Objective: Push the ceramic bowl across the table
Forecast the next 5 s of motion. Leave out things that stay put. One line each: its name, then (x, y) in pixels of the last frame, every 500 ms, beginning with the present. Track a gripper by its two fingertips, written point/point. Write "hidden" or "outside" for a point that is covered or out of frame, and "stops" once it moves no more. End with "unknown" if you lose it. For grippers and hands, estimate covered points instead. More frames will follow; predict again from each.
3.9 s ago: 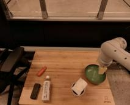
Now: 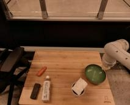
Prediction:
robot's right gripper: (103, 70)/(102, 68) (116, 74)/(115, 71) (115, 74)/(114, 71) (114, 73)/(113, 71) (111, 73)/(110, 71) (108, 73)/(107, 71) (108, 74)/(108, 72) (109, 79)/(108, 76) (106, 75)/(106, 74) (107, 76)/(107, 76) (109, 77)/(109, 76)

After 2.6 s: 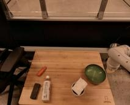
green ceramic bowl: (95, 74) (95, 74) (95, 74) (95, 74) (95, 74) (95, 74) (95, 74) (94, 74) (92, 73) (89, 73) (86, 72)
robot's right gripper: (108, 73)/(107, 71) (109, 75)/(108, 72) (108, 80)/(108, 77) (106, 76)/(106, 75) (108, 76)/(108, 75) (109, 78)/(109, 77) (108, 79)/(108, 78) (106, 78)/(106, 77) (104, 77)/(104, 76) (102, 76)/(102, 75) (98, 75)/(97, 74)

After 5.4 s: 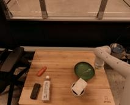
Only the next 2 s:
green ceramic bowl: (85, 71) (81, 71) (77, 71) (72, 71) (67, 71)
robot's right gripper: (96, 74)/(95, 73) (92, 73)/(92, 72) (88, 71)/(88, 71) (83, 70)/(82, 69) (78, 69)/(77, 68)

